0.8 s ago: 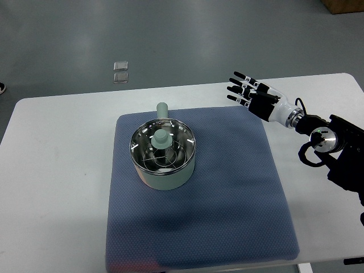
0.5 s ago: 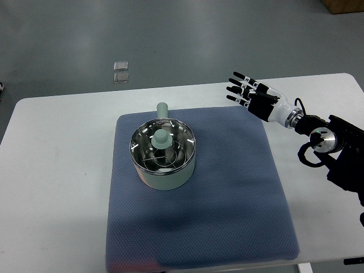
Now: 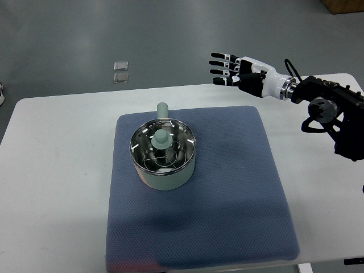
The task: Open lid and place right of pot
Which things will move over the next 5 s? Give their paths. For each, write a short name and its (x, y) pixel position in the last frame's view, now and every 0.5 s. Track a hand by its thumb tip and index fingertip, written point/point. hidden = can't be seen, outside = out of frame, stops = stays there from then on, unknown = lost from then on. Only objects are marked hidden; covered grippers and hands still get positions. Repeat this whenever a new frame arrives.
black and white robot hand: (234, 81)/(212, 55) (187, 105)/(156, 67) (167, 139)/(124, 114) (170, 145)/(125, 125) (176, 143)/(136, 129) (174, 141)/(143, 133) (172, 140)/(144, 134) (169, 140)/(142, 134) (168, 139)/(144, 134) (167, 139)/(147, 134) (164, 136)/(148, 133)

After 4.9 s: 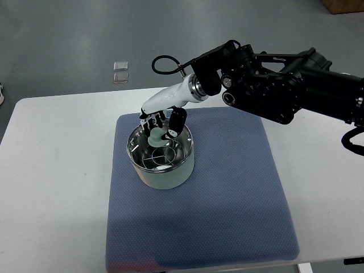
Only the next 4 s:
glass lid with green knob: (160, 144) (163, 137) (169, 129) (196, 117) (228, 123) (231, 144) (231, 150) stops
black and white robot hand: (163, 138)/(147, 135) (168, 129)/(151, 126) (176, 120)/(159, 116) (203, 108)/(187, 104) (235, 115)/(221, 110) (241, 138)/(219, 123) (246, 136)/(216, 108) (243, 111)/(224, 87) (241, 92)/(230, 70)

